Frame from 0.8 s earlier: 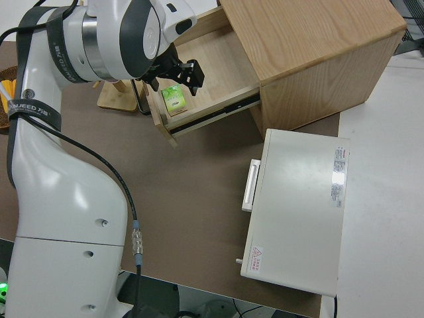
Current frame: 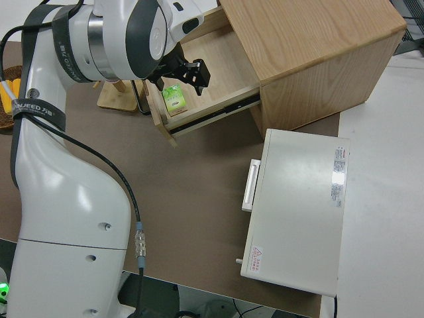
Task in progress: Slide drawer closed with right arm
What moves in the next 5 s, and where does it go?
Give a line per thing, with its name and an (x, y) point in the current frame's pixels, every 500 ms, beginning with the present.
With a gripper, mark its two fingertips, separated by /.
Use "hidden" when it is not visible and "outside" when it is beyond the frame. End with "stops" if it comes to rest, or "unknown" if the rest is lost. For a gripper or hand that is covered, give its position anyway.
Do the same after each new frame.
black robot gripper: (161, 90)/(199, 95) (161, 90)/(199, 95) (155, 87)/(191, 92) (148, 83)/(181, 90) (135, 82)/(161, 88) (105, 86)/(111, 89) (107, 97)/(112, 97) (111, 108)/(115, 106) (120, 113)/(124, 110) (132, 113)/(136, 110) (145, 112)/(149, 110)

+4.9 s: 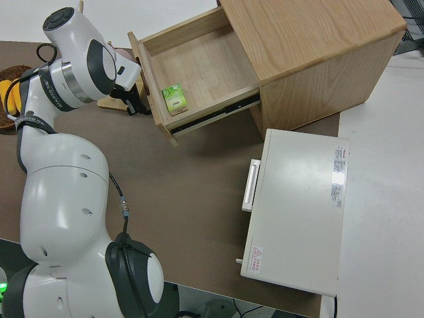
wooden drawer with black handle: (198, 75) (216, 67) (234, 59) (251, 52) (266, 46) (281, 40) (286, 38) stops
small green box: (174, 99) (193, 91) (211, 83) (223, 78) hidden hidden hidden hidden hidden hidden hidden
black robot gripper: (142, 113)/(146, 111) (159, 106)/(163, 103) (175, 98)/(179, 95) (191, 91)/(195, 89) (205, 87)/(209, 84) (220, 82)/(224, 80) (215, 82)/(219, 80) (201, 84)/(206, 82) (186, 88)/(191, 85) (170, 94)/(174, 90) (178, 102)/(185, 105)

